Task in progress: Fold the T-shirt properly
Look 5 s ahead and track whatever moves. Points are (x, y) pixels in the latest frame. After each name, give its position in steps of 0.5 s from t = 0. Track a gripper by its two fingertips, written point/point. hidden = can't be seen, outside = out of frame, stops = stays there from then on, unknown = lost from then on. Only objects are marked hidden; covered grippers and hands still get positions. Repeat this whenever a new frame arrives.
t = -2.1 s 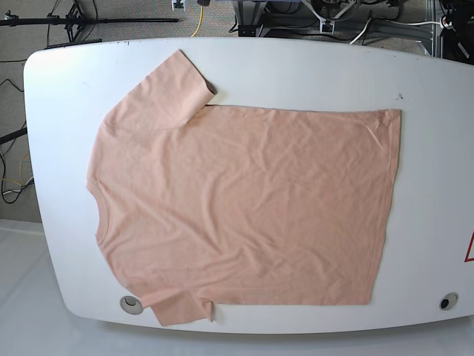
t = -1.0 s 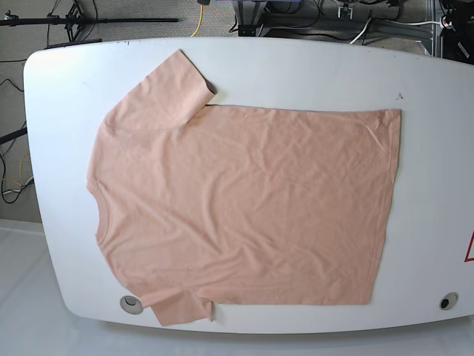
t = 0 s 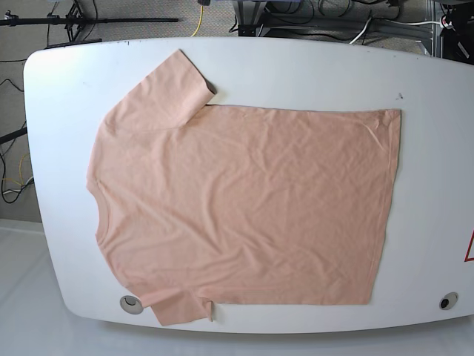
robot's left gripper: outside outside outside (378, 13)/(377, 13) (373, 35)/(373, 34) (375, 53)/(373, 53) (381, 71)/(380, 70) (385, 83)/(385, 83) (382, 84)/(381, 84) (388, 94)/(378, 91) (403, 101)/(395, 100)
robot's right gripper: outside outside outside outside (107, 11)/(107, 12) (91, 33)/(90, 33) (66, 57)/(65, 57) (59, 65)/(58, 65) (73, 78)/(73, 78) (79, 90)/(74, 89) (81, 87)/(76, 87)

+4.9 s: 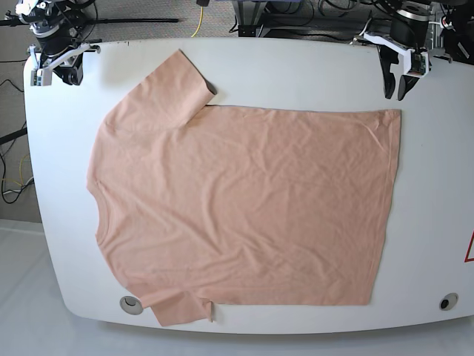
robot's left gripper: (401, 99)/(392, 98) (398, 102)/(390, 100) (392, 100)/(384, 99) (397, 103)/(382, 100) (399, 105)/(385, 103) (399, 104)/(385, 102) (397, 100)/(383, 97) (398, 99)/(384, 97) (397, 107)/(383, 105) stops
robot's right gripper: (78, 87)/(73, 86) (79, 104)/(76, 103) (92, 93)/(85, 91) (92, 96)/(85, 94) (108, 99)/(100, 98) (110, 96)/(102, 95) (110, 96)/(103, 95) (112, 95)/(104, 94) (125, 93)/(109, 91) (142, 91)/(132, 91) (146, 93)/(134, 93)

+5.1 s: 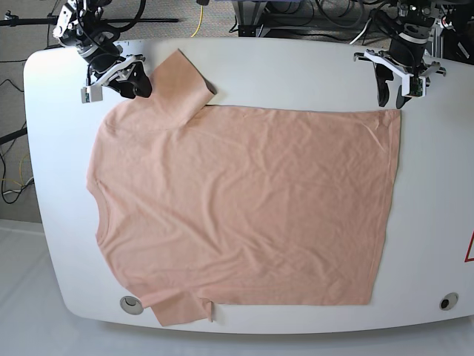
robot's left gripper: (398, 107)/(384, 106) (397, 106)/(384, 105) (396, 106)/(382, 104) (400, 111)/(383, 110) (434, 118)/(424, 122) (442, 115)/(425, 123) (443, 105)/(426, 113) (423, 102)/(406, 106) (404, 110)/(388, 114) (393, 116)/(377, 119) (373, 122)/(360, 123)

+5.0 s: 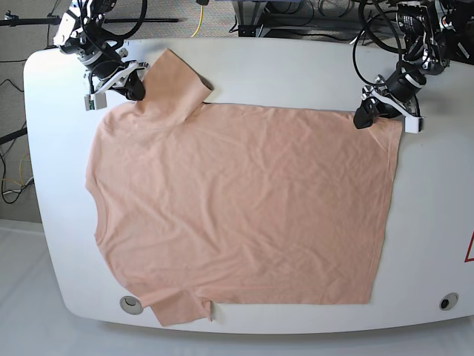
peach T-shirt: (235, 194) (235, 194) (235, 194) (242, 182) (249, 178) (254, 182) stops
robot's left gripper: (373, 121)/(362, 123) (365, 118)/(365, 118) (366, 118)/(366, 118) (385, 106)/(384, 106) (401, 112)/(400, 112) (398, 111)/(398, 111) (397, 118)/(397, 118) (399, 131)/(399, 131) (402, 124)/(401, 124) (408, 125)/(407, 125) (412, 129)/(411, 129)
robot's right gripper: (141, 98)/(140, 98) (141, 99)/(140, 99) (138, 102)/(137, 103) (128, 102)/(127, 102) (111, 106)/(111, 106) (114, 106)/(114, 106) (113, 107)/(113, 107) (110, 119)/(110, 119) (119, 116)/(102, 117) (151, 99)/(131, 102) (159, 106)/(135, 109)

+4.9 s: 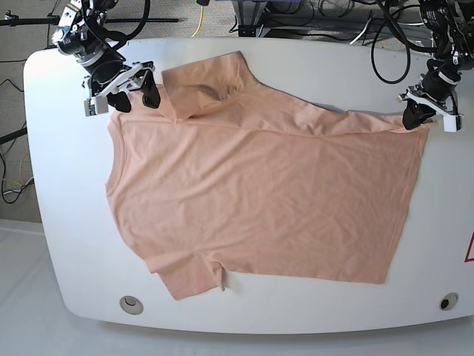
peach T-shirt: (255, 182) (255, 182) (255, 182) (255, 182) (255, 182) (255, 182) (254, 180) (254, 183) (256, 190) (256, 197) (255, 197)
robot's left gripper: (412, 129)/(411, 129) (402, 124)/(401, 125) (402, 131)/(402, 131) (403, 134)/(402, 134) (402, 134)/(402, 134) (402, 134)/(402, 134) (402, 134)/(402, 134) (402, 134)/(401, 134) (404, 154)/(404, 154) (407, 174)/(407, 174) (404, 172)/(403, 172)
robot's right gripper: (156, 106)/(132, 110) (158, 100)/(146, 102) (157, 100)/(145, 103) (165, 83)/(144, 88) (185, 78)/(160, 84) (198, 80)/(179, 85) (185, 78)/(185, 78) (185, 97)/(184, 98) (183, 145)/(183, 145) (180, 167)/(180, 167) (170, 172)/(170, 173)

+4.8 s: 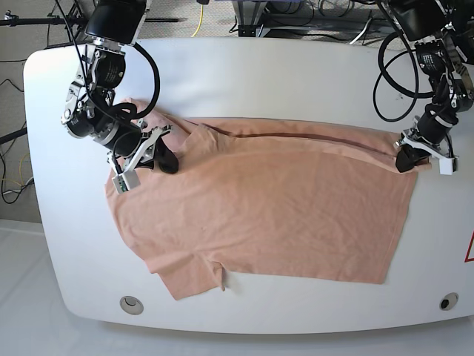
robot's left gripper: (404, 171)/(404, 172) (402, 171)/(402, 172) (403, 176)/(402, 176) (402, 181)/(402, 181) (386, 187)/(383, 187) (392, 185)/(379, 185) (411, 189)/(398, 189) (413, 180)/(399, 179) (415, 162)/(401, 160) (433, 160)/(418, 157) (432, 160)/(417, 158)
robot's right gripper: (174, 169)/(174, 169) (168, 178)/(168, 178) (180, 192)/(179, 192) (190, 177)/(165, 186) (176, 179)/(148, 191) (177, 165)/(149, 177) (161, 161)/(134, 171) (154, 153)/(127, 161) (126, 149)/(98, 152) (124, 134)/(97, 137) (124, 135)/(97, 137)

